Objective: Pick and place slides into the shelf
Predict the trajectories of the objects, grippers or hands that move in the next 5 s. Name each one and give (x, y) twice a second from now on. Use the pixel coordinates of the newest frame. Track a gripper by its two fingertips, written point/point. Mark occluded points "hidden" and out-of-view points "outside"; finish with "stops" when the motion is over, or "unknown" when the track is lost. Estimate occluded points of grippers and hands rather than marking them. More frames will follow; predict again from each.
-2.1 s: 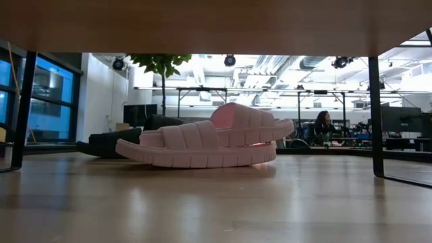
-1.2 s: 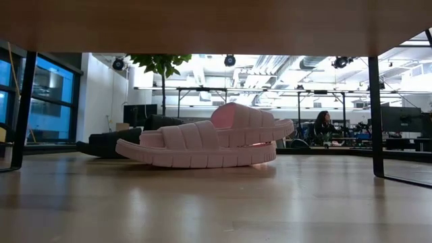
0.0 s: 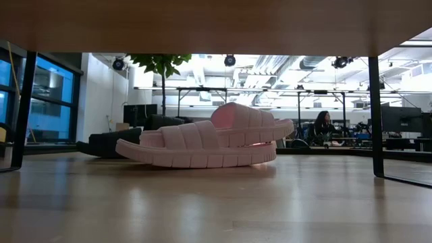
black robot gripper: outside outside outside (145, 79)/(149, 77) (146, 89)/(149, 87) (146, 103)/(153, 96) (146, 116)/(157, 105) (144, 121)/(158, 113) (147, 119)/(161, 111) (150, 118)/(161, 113) (153, 117)/(160, 114)

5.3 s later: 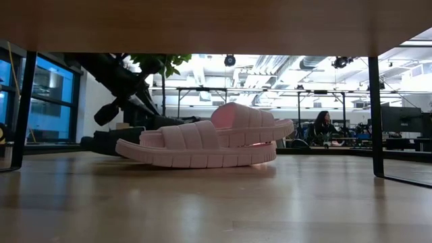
pair of black slides: (140, 138) (143, 134) (149, 127) (159, 114) (160, 100) (152, 75) (143, 55) (140, 36) hidden hidden hidden
black robot gripper: (155, 117)/(160, 115) (157, 110)/(161, 108) (160, 102)/(164, 100) (167, 87)/(171, 85) (168, 72)/(172, 70) (163, 51)/(167, 49) outside outside outside outside outside

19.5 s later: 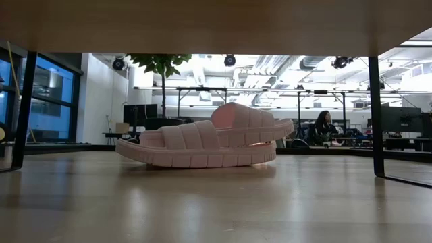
black robot gripper: outside outside (188, 47)/(192, 44) (192, 49)/(195, 45) (198, 55)/(202, 51) (203, 75)/(208, 70) (207, 97)/(211, 93) (214, 104)/(221, 96) (212, 107)/(226, 94) (216, 112)/(230, 98) (224, 117)/(235, 103)

